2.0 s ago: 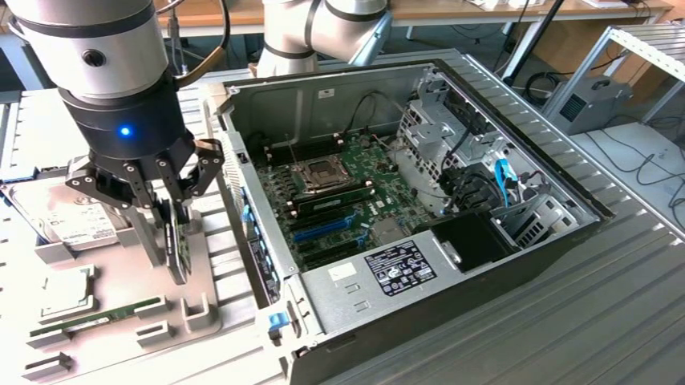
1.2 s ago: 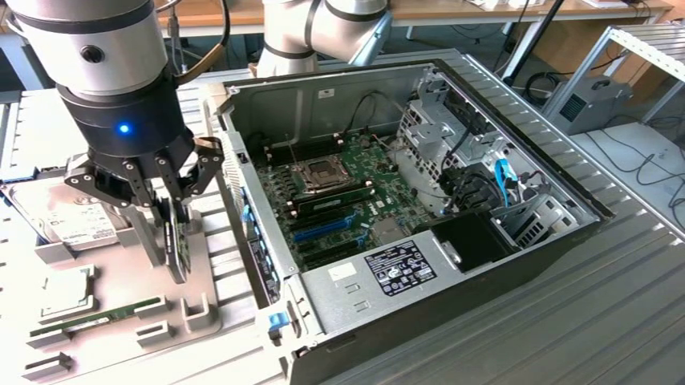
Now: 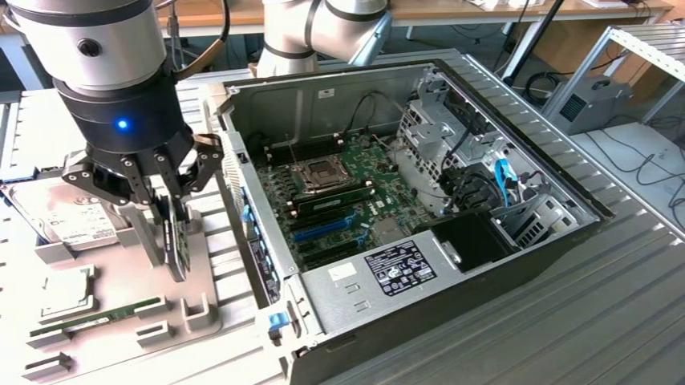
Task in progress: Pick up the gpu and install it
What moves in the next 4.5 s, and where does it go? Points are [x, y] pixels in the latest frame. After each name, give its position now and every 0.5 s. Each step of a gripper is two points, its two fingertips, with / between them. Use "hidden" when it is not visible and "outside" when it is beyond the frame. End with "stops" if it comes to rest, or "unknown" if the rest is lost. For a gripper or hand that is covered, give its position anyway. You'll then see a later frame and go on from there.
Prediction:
graphics card: [175, 236] [175, 235] [174, 232] [172, 228] [170, 223] [168, 219] stops
gripper: [181, 215]/[165, 219] [180, 213]/[164, 217] [179, 210]/[163, 213] [178, 207]/[161, 210] [176, 200]/[159, 203] [174, 195]/[157, 198] stops

